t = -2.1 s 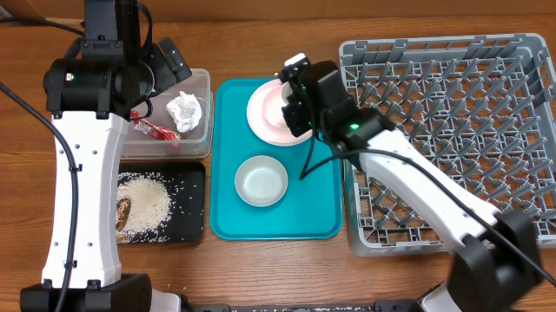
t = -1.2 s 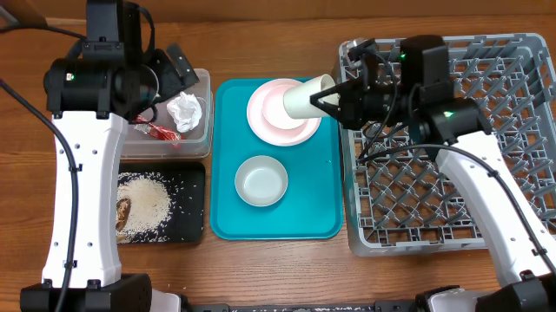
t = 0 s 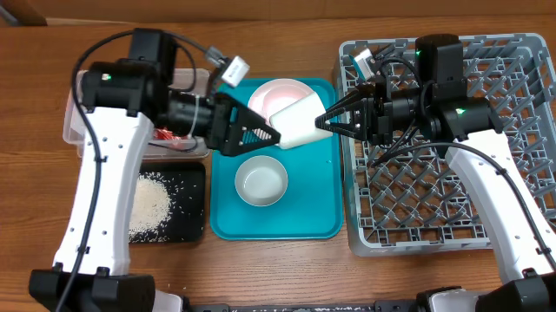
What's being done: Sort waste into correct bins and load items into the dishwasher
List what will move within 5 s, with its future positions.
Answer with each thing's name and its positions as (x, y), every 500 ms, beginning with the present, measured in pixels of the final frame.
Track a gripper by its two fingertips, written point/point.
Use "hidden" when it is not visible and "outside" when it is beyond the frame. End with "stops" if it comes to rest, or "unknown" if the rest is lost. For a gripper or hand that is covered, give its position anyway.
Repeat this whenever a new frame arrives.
white cup: (301, 120) (301, 120) (301, 119) (302, 118) (302, 118) (302, 118) (302, 118) (302, 117) (304, 111) (318, 94) (344, 92)
robot's left gripper: (267, 122)/(280, 136) (280, 120)/(290, 138) (294, 122)/(302, 139) (297, 124)/(304, 139) (297, 125)/(304, 140) (297, 126)/(304, 141) (297, 126)/(304, 140) (296, 126)/(304, 140) (296, 125)/(303, 139) (298, 97)/(314, 105) (323, 100)/(350, 108)
robot's right gripper: (317, 124)/(317, 123) (317, 123)/(317, 123) (312, 119)/(312, 119) (311, 121)/(310, 119) (311, 121)/(310, 119) (311, 121)/(310, 118) (312, 120)/(311, 118) (316, 117)/(315, 115) (325, 111)/(324, 109) (367, 89)/(368, 89) (411, 109)/(421, 114)

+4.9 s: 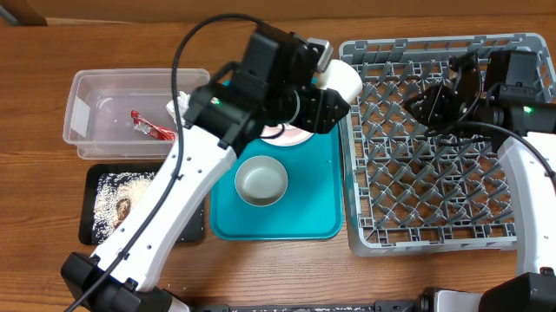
white cup: (338, 84) (366, 125) (380, 151) (380, 160) hidden hidden hidden hidden (373, 172) (372, 171) (371, 168)
robot's left gripper: (319, 100)/(345, 107) (355, 138)/(380, 147) (357, 163)/(383, 171) (358, 172)/(384, 180) (359, 178)/(385, 186) (356, 177)/(389, 187) (351, 165)/(385, 174) (248, 92)/(295, 87) (201, 89)/(248, 77) stops
robot's right gripper: (407, 106)/(414, 110) (429, 123)/(448, 132) (433, 125)/(455, 135) (433, 128)/(455, 138) (433, 128)/(455, 138) (433, 131)/(454, 141) (431, 128)/(452, 138) (392, 148)/(392, 148) (383, 166)/(383, 166) (380, 170)/(381, 170) (369, 170)/(369, 171)

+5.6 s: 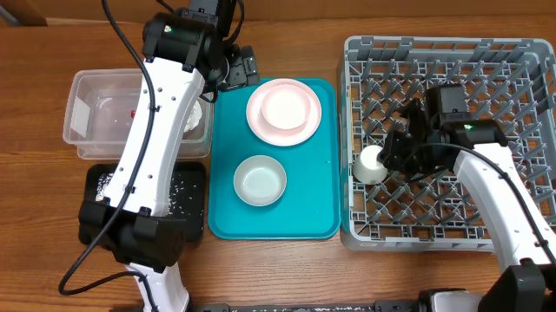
robot's left gripper: (202, 89)/(248, 77) (201, 89)/(248, 77) (202, 89)/(248, 77) (201, 89)/(248, 77) (202, 89)/(248, 77) (202, 89)/(248, 77) (202, 89)/(248, 77) (202, 89)/(248, 77) (183, 68)/(233, 64) (109, 67)/(164, 66) (109, 67)/(163, 66)
robot's right gripper: (380, 159)/(382, 159) (393, 158)/(398, 160) (384, 122)/(399, 125) (345, 118)/(362, 118) (349, 132)/(355, 132) (350, 137)/(353, 137) (350, 140)/(355, 140) (338, 115)/(354, 114) (282, 133)/(298, 129) (268, 160)/(285, 153) (278, 173)/(291, 168)

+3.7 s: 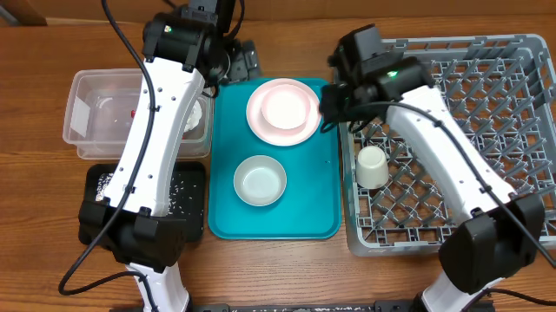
robot's left gripper: (204, 80)/(250, 68) (145, 63)/(197, 62) (109, 67)/(163, 66) stops
robot's right gripper: (317, 113)/(333, 112) (263, 144)/(279, 138) (273, 166)/(289, 160) (278, 174)/(288, 170) (280, 175)/(288, 172) (280, 175)/(288, 172) (282, 178)/(288, 176) (288, 171)/(289, 170) (289, 166)/(290, 166) (335, 93)/(336, 93) (468, 45)/(469, 45)

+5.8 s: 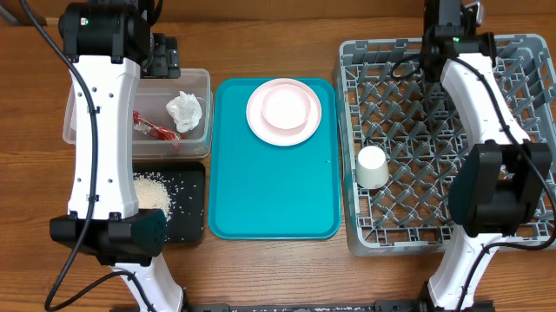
grey bowl: hidden hidden (455, 69) (438, 82) (430, 87) (428, 88) (428, 88) (428, 88) (428, 88) (426, 89) (420, 98)
robot's right gripper: (494, 61)/(494, 61) (481, 64)/(481, 64) (454, 74)/(464, 69) (429, 79)/(447, 69) (407, 80)/(427, 68) (482, 63)/(483, 63) (437, 81)/(439, 82) (433, 70)/(433, 70) (440, 75)/(440, 75) (435, 87)/(435, 87) (417, 78)/(418, 79)

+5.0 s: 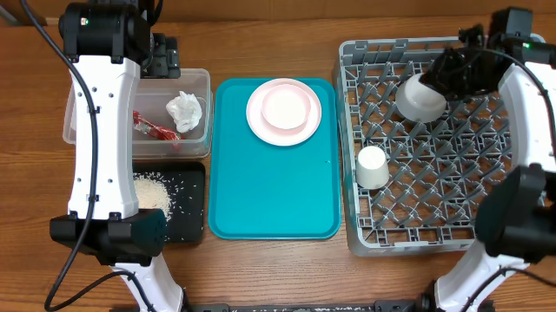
pink bowl: (285, 107) (285, 107) (285, 107) (285, 107) (285, 107) (312, 93) (338, 79) (365, 65) (367, 69) (367, 76) (366, 79)
robot's right gripper: (417, 78)/(418, 79) (302, 85)/(311, 84) (251, 103)/(270, 96) (249, 111)/(267, 105) (262, 118)/(270, 115) (268, 117)/(268, 117) (278, 106)/(278, 106) (357, 61)/(357, 61) (377, 63)/(377, 63) (372, 73)/(372, 73) (371, 76)/(371, 76)

